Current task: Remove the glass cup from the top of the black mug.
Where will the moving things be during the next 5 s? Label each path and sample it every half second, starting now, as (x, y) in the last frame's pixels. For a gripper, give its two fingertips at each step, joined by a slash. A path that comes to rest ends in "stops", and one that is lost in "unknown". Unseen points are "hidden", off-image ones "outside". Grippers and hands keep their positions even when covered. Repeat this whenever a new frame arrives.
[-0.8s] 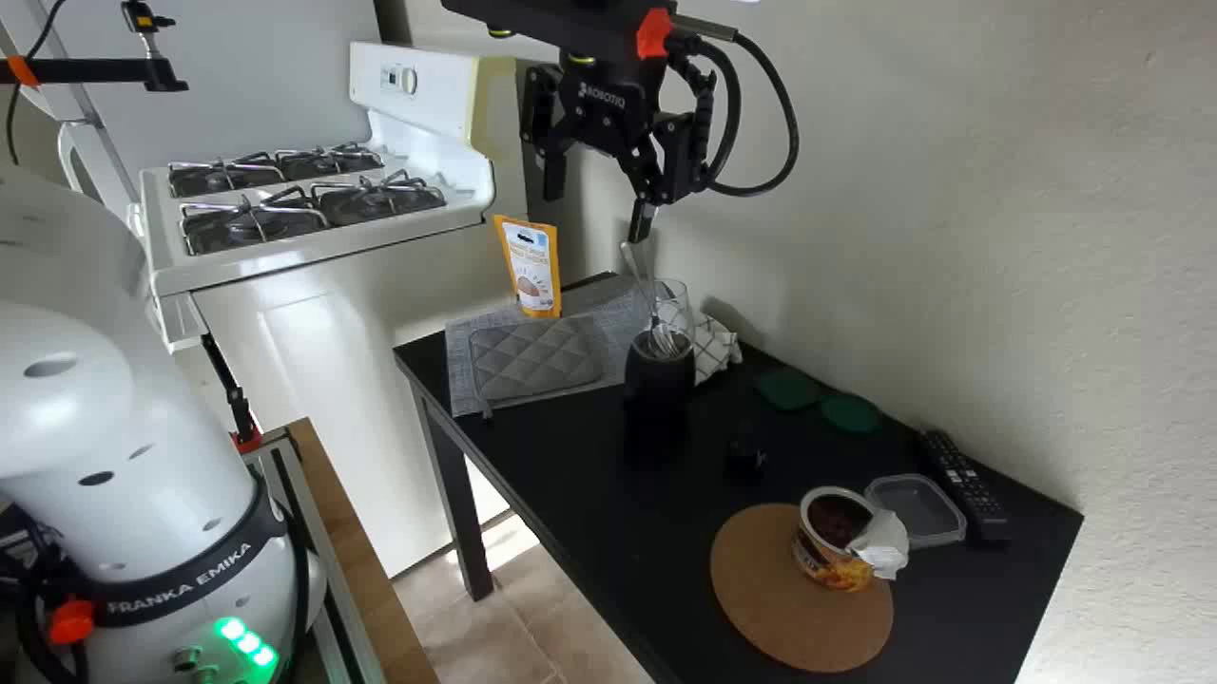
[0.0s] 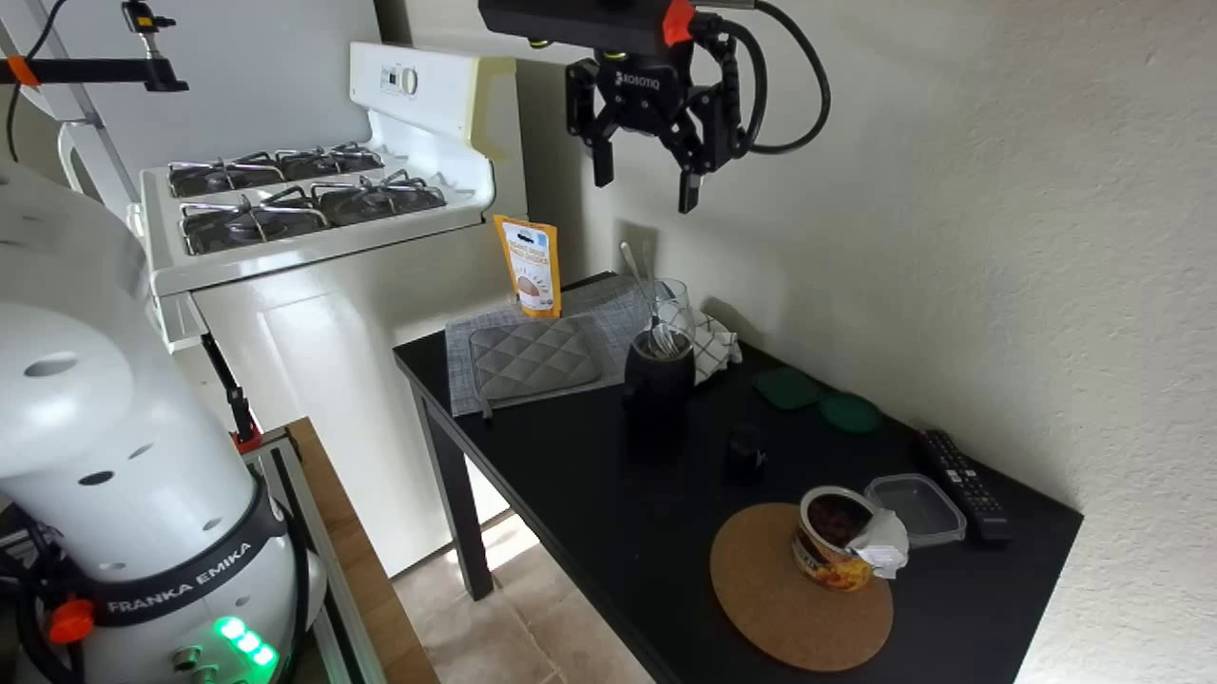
clear glass cup: (662, 319) (662, 319) (662, 319) (662, 319) (662, 319) (653, 305) (636, 274) (618, 244) (603, 260) (603, 278) (608, 291)
metal utensil: (648, 302) (648, 302) (648, 302) (648, 302) (648, 302) (640, 289) (621, 259) (603, 230) (589, 248) (590, 265) (596, 277)
gripper: (686, 211)/(607, 188) (703, 251)/(639, 244) (726, 301)/(667, 289) (727, 298)/(670, 286) (707, 308)/(674, 301) (681, 312)/(677, 311) (681, 289)/(678, 288) (652, 230)/(648, 229) (627, 252)/(624, 251) (629, 262)/(626, 261) (632, 307)/(629, 306)

